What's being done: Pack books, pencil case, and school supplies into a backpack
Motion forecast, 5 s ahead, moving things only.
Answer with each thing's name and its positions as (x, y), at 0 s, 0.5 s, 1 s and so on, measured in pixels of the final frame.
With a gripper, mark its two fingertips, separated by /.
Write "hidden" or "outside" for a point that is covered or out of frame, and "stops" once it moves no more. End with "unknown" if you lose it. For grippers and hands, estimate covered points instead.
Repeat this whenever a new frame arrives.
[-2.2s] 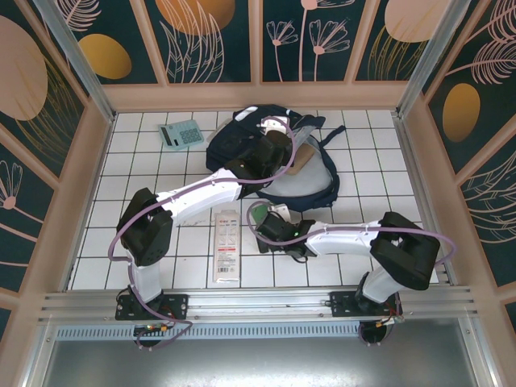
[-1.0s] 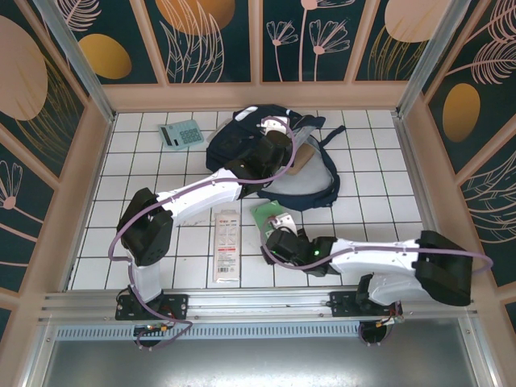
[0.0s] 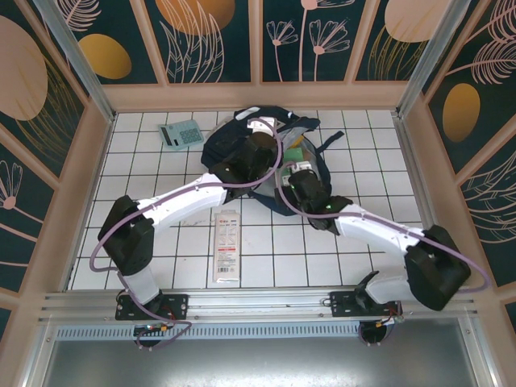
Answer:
green book: (293, 168) (284, 161) (277, 156) (279, 160) (279, 158) (278, 151) (278, 147) stops
long white stationery pack: (227, 246) (227, 246) (227, 246) (227, 246) (227, 246) (227, 246) (227, 246) (227, 246) (238, 243) (256, 238) (267, 234)
robot's left gripper: (274, 137)/(275, 137) (273, 138)/(274, 138) (270, 135)/(271, 135) (272, 136)/(273, 136) (273, 138)/(274, 138) (273, 138)/(274, 138) (274, 132)/(275, 131) (270, 122)/(271, 122) stops
robot's right gripper: (280, 188)/(304, 182) (273, 181)/(295, 174) (269, 169)/(296, 160) (290, 181)/(291, 181) (285, 167)/(287, 167) (281, 161)/(287, 160) (265, 198)/(278, 194) (231, 245)/(241, 237) (208, 254)/(217, 245) (243, 235)/(253, 227) (252, 234)/(274, 225)

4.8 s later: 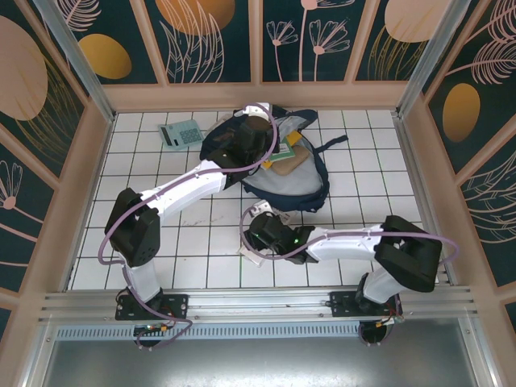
long white stationery pack: (268, 235) (266, 234) (260, 229) (249, 231) (242, 234) (244, 233) (246, 231) (271, 210) (297, 188) (285, 181) (264, 174)
robot's right gripper: (245, 231)/(263, 220) (262, 237)/(288, 231) (252, 224)/(277, 218) (226, 230)/(250, 218) (235, 236)/(259, 224) (238, 237)/(252, 230) (242, 233)/(245, 232) (258, 225)/(258, 225) (303, 189)/(303, 189) (290, 176)/(290, 176) (271, 169)/(271, 169)

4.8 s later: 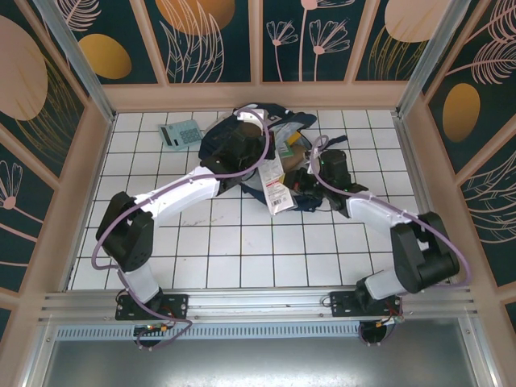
green book: (276, 143) hidden (274, 144) (274, 144) (275, 144) (275, 144) (275, 144) (275, 145) (278, 147) (279, 150) (285, 156)
long white stationery pack: (274, 180) (253, 169) (251, 172) (251, 172) (255, 162) (259, 153) (267, 151) (267, 151) (266, 151) (265, 153) (269, 158)
tan pencil case: (289, 159) hidden (287, 160) (287, 160) (287, 160) (287, 160) (287, 160) (287, 161) (287, 163) (287, 165) (291, 172)
robot's left gripper: (269, 130)/(270, 130) (267, 133)/(268, 133) (266, 133)/(267, 133) (265, 133)/(266, 133) (265, 133)/(266, 133) (265, 133)/(266, 133) (265, 133)/(266, 133) (265, 134)/(266, 134) (261, 143)/(262, 142) (260, 150)/(261, 149) (261, 156)/(262, 156)
robot's right gripper: (281, 176)/(281, 177) (261, 164)/(269, 166) (268, 172)/(281, 173) (247, 217)/(262, 214) (235, 205)/(250, 204) (256, 181)/(266, 182) (261, 171)/(268, 172) (268, 174)/(283, 176) (297, 160)/(317, 166) (287, 136)/(302, 145) (296, 138)/(297, 138)

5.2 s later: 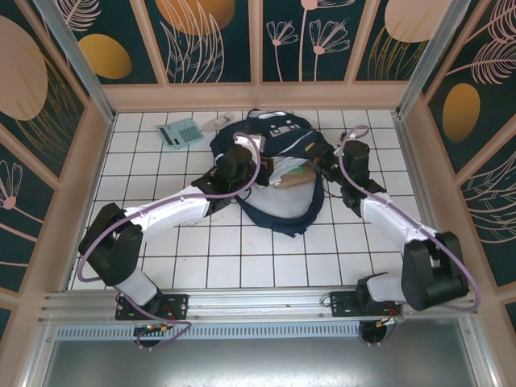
navy blue backpack: (271, 170) (282, 171) (290, 172) stops
green book: (289, 160) (299, 161) (307, 162) stops
tan pencil case: (294, 177) (304, 179) (312, 180) stops
robot's left gripper: (271, 158)/(271, 158) (280, 155)/(289, 154) (234, 126)/(259, 118) (205, 105)/(225, 89) (201, 114)/(217, 98) (206, 119)/(220, 103) (212, 129)/(224, 114) (213, 128)/(230, 117) (206, 124)/(225, 113) (201, 118)/(218, 105) (212, 125)/(227, 113)
robot's right gripper: (311, 145)/(311, 146) (329, 149)/(330, 150) (328, 146)/(329, 147) (326, 149)/(328, 150) stops

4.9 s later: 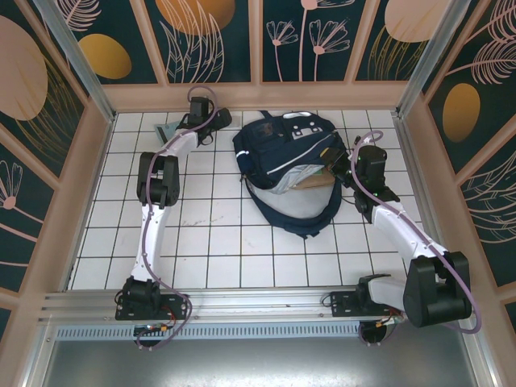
robot's left gripper: (210, 123)/(225, 111) (219, 142)/(234, 129) (213, 138)/(230, 126) (211, 141)/(227, 132) (209, 140)/(224, 132) (206, 151)/(216, 146) (213, 166)/(223, 160) (231, 209)/(242, 205) (257, 207)/(269, 204) (265, 198)/(276, 194) (263, 198)/(277, 187)

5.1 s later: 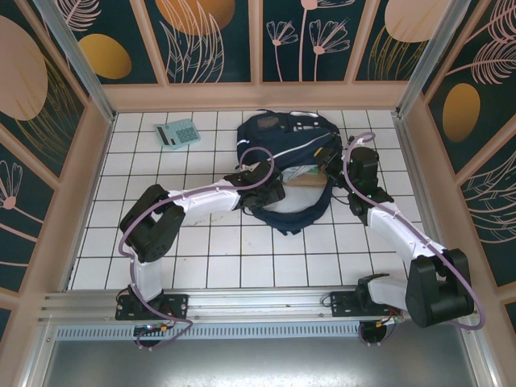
teal calculator: (177, 135) (177, 135) (177, 135) (177, 135) (177, 135) (177, 135) (178, 134) (178, 133) (181, 133) (191, 141) (213, 159)
robot's left gripper: (262, 199)/(278, 187) (262, 195)/(274, 184) (267, 198)/(279, 186) (224, 181)/(238, 167) (172, 160)/(182, 146) (159, 155)/(164, 145) (166, 149)/(170, 140) (165, 144)/(169, 138) (167, 141)/(169, 138) (172, 147)/(173, 144) (187, 159)/(187, 157)

